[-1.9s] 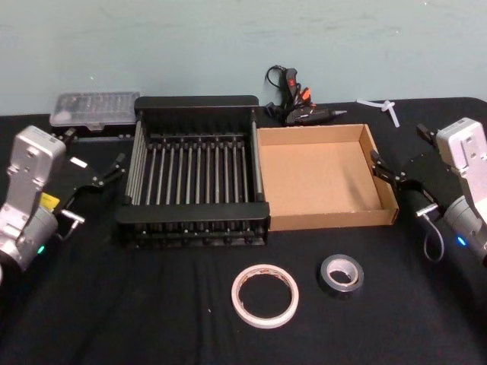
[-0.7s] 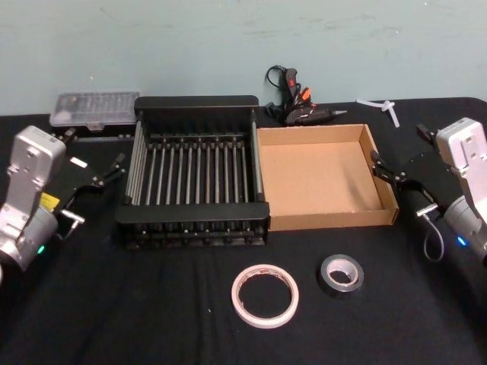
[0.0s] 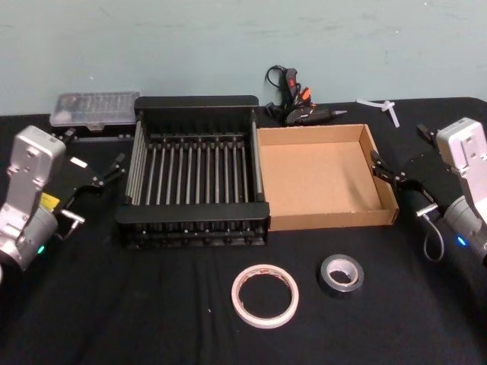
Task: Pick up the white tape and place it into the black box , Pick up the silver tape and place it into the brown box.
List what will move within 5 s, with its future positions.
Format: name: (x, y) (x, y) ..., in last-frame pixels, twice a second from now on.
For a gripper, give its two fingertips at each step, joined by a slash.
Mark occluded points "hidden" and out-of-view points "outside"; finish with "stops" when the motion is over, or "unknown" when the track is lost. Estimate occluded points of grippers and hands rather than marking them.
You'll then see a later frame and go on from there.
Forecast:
robot's right gripper: (374, 147)/(418, 124) (376, 146)/(420, 124) (373, 154)/(417, 133) (362, 172)/(405, 153) (354, 202)/(396, 183) (346, 232)/(387, 214) (342, 254)/(382, 234) (340, 261)/(379, 241) (339, 262)/(377, 243) (339, 263)/(377, 243) (347, 258)/(369, 247)

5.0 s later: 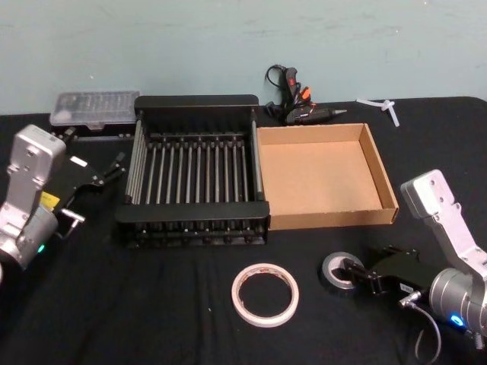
silver tape roll: (342, 273) (349, 271) (348, 254) (347, 204) (342, 162) (327, 153) (325, 159) (324, 165) stops
robot's right gripper: (347, 258)/(369, 247) (356, 254)/(363, 251) (356, 238)/(363, 234) (358, 189)/(365, 186) (353, 140)/(361, 137) (331, 136)/(338, 133) (329, 142)/(336, 140) (323, 143)/(340, 136) (314, 147)/(349, 132) (314, 148)/(352, 132) (319, 174)/(358, 157)

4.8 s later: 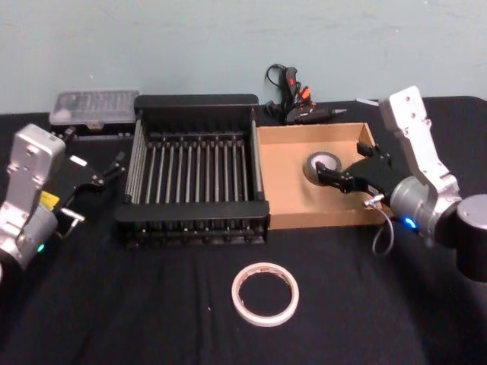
robot's right gripper: (319, 160)/(358, 144) (308, 202)/(346, 181) (288, 252)/(323, 226) (275, 280)/(309, 251) (268, 283)/(301, 253) (266, 286)/(299, 256) (264, 287)/(298, 258) (265, 288)/(298, 258) (264, 286)/(297, 256) (264, 288)/(297, 257) (264, 290)/(297, 259)

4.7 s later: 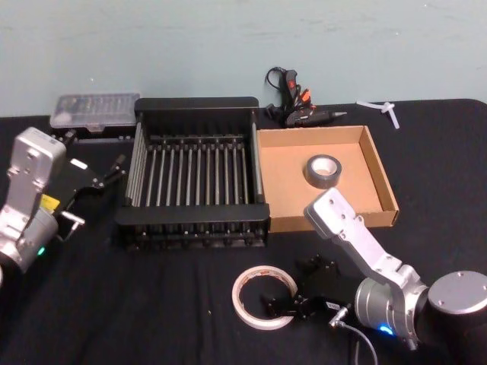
white tape roll: (265, 296) (266, 298) (268, 301) (269, 303) (268, 286) (267, 268) (265, 233) (253, 174) (231, 143) (215, 144) (212, 155)
robot's right gripper: (264, 289)/(297, 258) (265, 290)/(297, 259) (271, 282)/(290, 265) (280, 276)/(285, 271) (283, 272)/(287, 268) (280, 253)/(284, 249) (279, 205)/(283, 201) (270, 145)/(275, 142) (248, 111)/(253, 108) (230, 115)/(234, 112) (227, 126)/(231, 123)

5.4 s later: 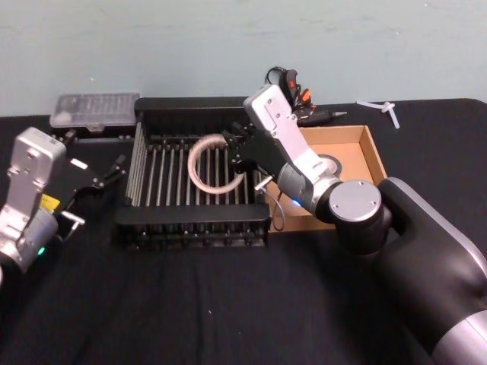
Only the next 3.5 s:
white tape roll: (216, 164) (218, 168) (221, 171) stops
robot's right gripper: (226, 126)/(232, 121) (216, 132)/(239, 114) (215, 134)/(251, 107) (267, 117)/(307, 92) (331, 133)/(373, 113) (344, 147)/(387, 128) stops

